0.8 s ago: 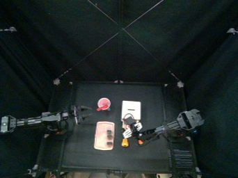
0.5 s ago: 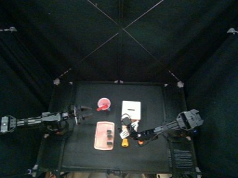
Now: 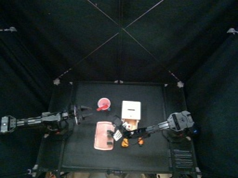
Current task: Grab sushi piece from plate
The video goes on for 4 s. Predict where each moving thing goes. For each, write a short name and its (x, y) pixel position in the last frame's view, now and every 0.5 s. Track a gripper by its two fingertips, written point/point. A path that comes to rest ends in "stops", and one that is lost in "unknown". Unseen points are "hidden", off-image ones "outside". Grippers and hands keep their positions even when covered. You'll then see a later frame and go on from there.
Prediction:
robot's right gripper: (109, 132)/(115, 126) (107, 133)/(112, 127) (106, 133)/(111, 127) (106, 133)/(111, 127) (104, 131)/(110, 125) (106, 131)/(112, 125) (105, 133)/(111, 127) stops

